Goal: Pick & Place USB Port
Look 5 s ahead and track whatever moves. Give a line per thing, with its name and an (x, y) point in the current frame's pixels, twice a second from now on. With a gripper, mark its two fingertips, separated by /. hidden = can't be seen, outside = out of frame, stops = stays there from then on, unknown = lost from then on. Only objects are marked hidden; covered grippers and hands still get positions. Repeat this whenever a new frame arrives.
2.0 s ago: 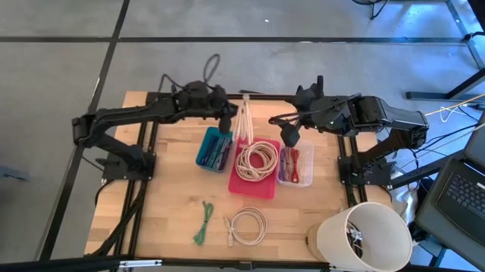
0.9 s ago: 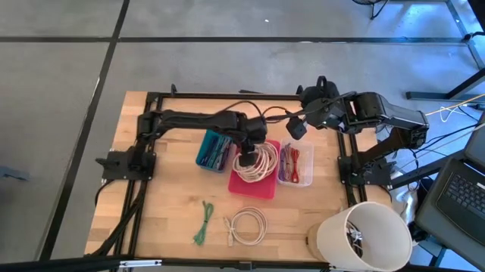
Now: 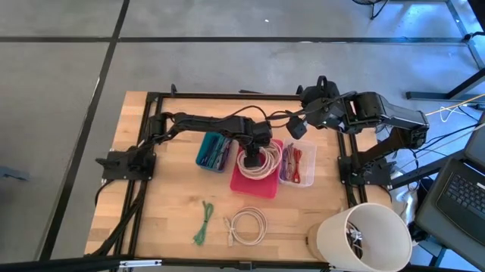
green bundled cable: (204, 223) (204, 223) (204, 223) (204, 223) (204, 223) (204, 223) (203, 223) (203, 221) (208, 205) (213, 160) (228, 128)
robot's left gripper: (256, 150)/(256, 151) (258, 137)/(259, 146) (237, 114)/(239, 126) (194, 132)/(201, 139) (197, 175)/(206, 178) (200, 205)/(209, 209) (202, 221)/(212, 224) (205, 220)/(206, 220) (209, 209)/(209, 209) (211, 160)/(211, 161) (221, 114)/(221, 114)
robot's right gripper: (286, 111)/(302, 95) (287, 111)/(302, 95) (294, 114)/(310, 98) (295, 114)/(310, 97) (298, 113)/(311, 95) (299, 112)/(312, 93) (299, 112)/(311, 93) (299, 112)/(312, 92) (299, 111)/(312, 92) (297, 111)/(313, 94) (277, 110)/(292, 95)

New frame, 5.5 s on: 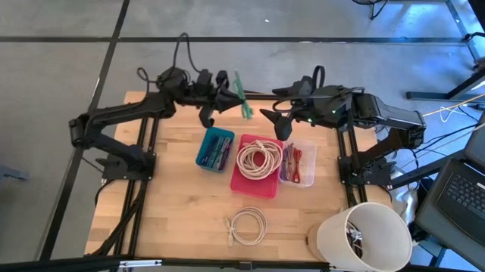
green bundled cable: (242, 97) (255, 93) (262, 90) (265, 88) (283, 82) (306, 108) (305, 149) (301, 163) (301, 165) stops
robot's left gripper: (244, 101)/(244, 101) (261, 96)/(261, 96) (265, 98)/(265, 98) (268, 98)/(268, 99) (270, 95)/(267, 104) (251, 85)/(251, 94) (244, 92)/(244, 101) (240, 88)/(240, 98) (240, 89)/(240, 98) stops
robot's right gripper: (261, 110)/(273, 91) (261, 110)/(273, 91) (264, 106)/(270, 95) (267, 101)/(268, 100) (277, 96)/(278, 95) (305, 114)/(305, 114) (308, 156)/(308, 156) (302, 169)/(302, 169) (300, 170)/(300, 170) (300, 177)/(301, 177) (299, 171)/(305, 171)

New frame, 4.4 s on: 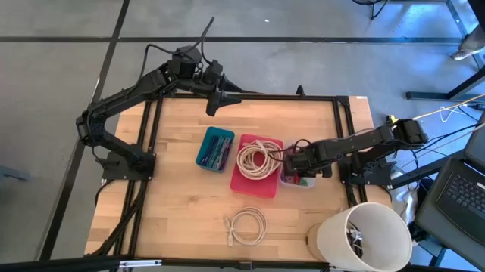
small white coiled cable: (247, 227) (247, 227) (247, 227) (247, 227) (247, 227) (247, 227) (248, 230) (245, 229) (249, 220) (251, 191) (255, 168)
robot's left gripper: (241, 92)/(241, 101) (241, 92)/(241, 101) (240, 90)/(240, 100) (226, 75)/(226, 86) (221, 72)/(222, 83) (221, 72)/(222, 83) (221, 73)/(221, 84) (221, 73)/(221, 85) (221, 74)/(221, 85) (221, 75)/(221, 86) (210, 72)/(210, 84)
robot's right gripper: (301, 176)/(301, 176) (298, 172)/(302, 173) (291, 163)/(300, 162) (270, 186)/(276, 184) (261, 227)/(269, 224) (259, 228)/(266, 224) (260, 224)/(262, 222) (261, 221)/(261, 221) (261, 216)/(261, 216) (261, 176)/(261, 176) (265, 156)/(265, 156)

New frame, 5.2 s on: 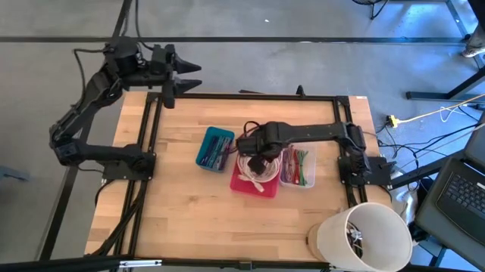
robot's left gripper: (202, 70)/(202, 82) (190, 71)/(190, 84) (183, 71)/(182, 85) (183, 70)/(183, 83) (174, 71)/(175, 86) (171, 104)/(170, 113) (169, 119)/(169, 126) (179, 123)/(182, 130) (186, 121)/(191, 129) (191, 123)/(195, 130) (191, 123)/(195, 131)
robot's right gripper: (269, 154)/(269, 154) (264, 148)/(264, 148) (264, 148)/(264, 148) (263, 137)/(267, 131) (280, 121)/(287, 115) (295, 127)/(298, 122) (311, 143)/(311, 143) (315, 143)/(315, 143) (317, 139)/(317, 139) (315, 136)/(315, 136) (305, 142)/(305, 142)

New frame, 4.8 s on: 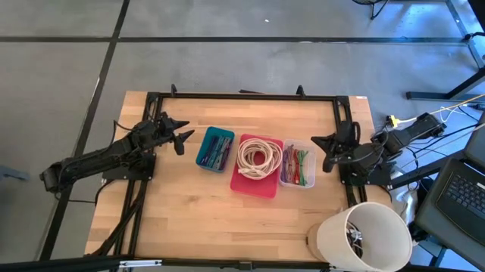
robot's left gripper: (191, 123)/(195, 131) (191, 123)/(195, 131) (191, 123)/(195, 130) (191, 123)/(195, 130) (191, 123)/(195, 130) (190, 122)/(194, 130) (192, 143)/(191, 154) stops
robot's right gripper: (312, 138)/(312, 138) (296, 142)/(296, 142) (300, 147)/(300, 147) (308, 138)/(308, 137) stops

